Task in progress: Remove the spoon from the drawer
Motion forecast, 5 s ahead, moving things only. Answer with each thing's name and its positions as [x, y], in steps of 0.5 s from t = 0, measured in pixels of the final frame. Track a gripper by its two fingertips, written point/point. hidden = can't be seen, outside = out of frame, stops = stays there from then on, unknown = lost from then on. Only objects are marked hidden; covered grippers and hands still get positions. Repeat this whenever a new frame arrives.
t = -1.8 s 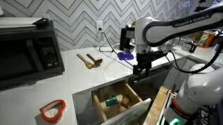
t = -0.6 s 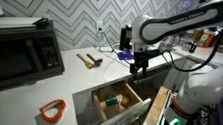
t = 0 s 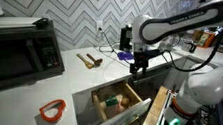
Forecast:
gripper: [144, 74]/[135, 79] [143, 78]/[134, 84] [136, 83]/[125, 87] [136, 91]/[125, 95] [135, 93]/[124, 98] [135, 96]/[123, 99] [132, 101]/[120, 103] [129, 102]/[117, 103] [127, 104]/[116, 105] [126, 105]/[115, 106] [125, 107]/[115, 107]

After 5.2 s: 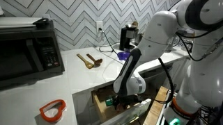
red plastic spoon: [119, 107] [121, 108] [122, 107] [120, 103] [117, 98] [118, 98] [118, 98] [118, 95] [118, 95] [117, 87] [116, 72]
gripper: [124, 108]/[116, 109] [120, 109]/[117, 109] [119, 107]/[118, 107] [119, 107]/[117, 107] [117, 103]/[115, 102] [117, 103]/[116, 103] [118, 103]/[116, 102] [118, 100]/[117, 100] [118, 100]/[117, 100] [118, 92]/[116, 92] [116, 77]/[115, 77]

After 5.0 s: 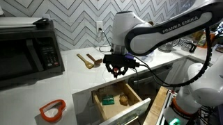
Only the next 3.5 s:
red plastic spoon: [116, 72] [112, 67] [109, 69] [107, 73] [105, 75] stops
gripper: [116, 77]/[115, 77] [111, 69]/[110, 69] [111, 70]/[110, 70] [109, 72]/[107, 71] [109, 71]/[102, 67] [111, 67]/[101, 62] [118, 57]/[105, 57] [122, 51]/[110, 53]

